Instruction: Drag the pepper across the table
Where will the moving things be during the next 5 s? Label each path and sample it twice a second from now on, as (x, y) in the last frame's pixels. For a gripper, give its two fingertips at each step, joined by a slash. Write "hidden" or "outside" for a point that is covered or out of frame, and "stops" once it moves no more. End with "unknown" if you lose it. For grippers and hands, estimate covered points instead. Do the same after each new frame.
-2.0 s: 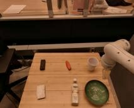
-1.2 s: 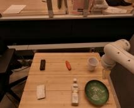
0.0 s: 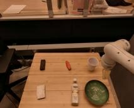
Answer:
robot's right gripper: (103, 78)/(99, 63) (98, 76)/(93, 61) (94, 74)/(88, 59) (89, 72)/(82, 58) (86, 70)/(78, 57) (84, 69)/(76, 57) (83, 68)/(75, 56) (82, 67)/(73, 56) (81, 66)/(73, 55) (81, 65)/(72, 55) (80, 64)/(71, 55)

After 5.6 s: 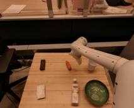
red pepper: (68, 65) (68, 65) (68, 65) (68, 65) (68, 65) (68, 65) (68, 65) (68, 65) (68, 66) (68, 66) (66, 66)
robot's right gripper: (79, 64)/(69, 56) (77, 65)/(68, 57) (76, 65)/(66, 58) (75, 65)/(65, 59) (74, 66)/(63, 60) (73, 66)/(62, 61) (72, 67)/(61, 62) (72, 67)/(60, 63) (71, 68)/(59, 64) (70, 68)/(58, 65) (67, 69)/(59, 66)

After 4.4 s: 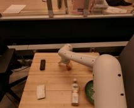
red pepper: (68, 66) (66, 66) (64, 66) (60, 67) (59, 68) (59, 68) (59, 69) (59, 70) (59, 70) (59, 71) (59, 71)
robot's right gripper: (70, 68)/(59, 64) (68, 69)/(59, 66) (65, 69)/(60, 67) (60, 70)/(59, 69) (59, 71)/(58, 71) (59, 71)/(58, 71) (58, 72)/(57, 72) (59, 72)/(58, 72) (59, 73)/(58, 72) (58, 73)/(57, 73) (58, 73)/(57, 73)

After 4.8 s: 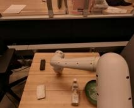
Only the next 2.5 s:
red pepper: (59, 71) (59, 72) (59, 73) (59, 73) (59, 74) (58, 75)
robot's right gripper: (58, 73)/(57, 73) (58, 73)/(57, 73) (58, 74)/(57, 74) (58, 75)/(57, 74) (58, 75)/(57, 75) (57, 76)/(56, 76)

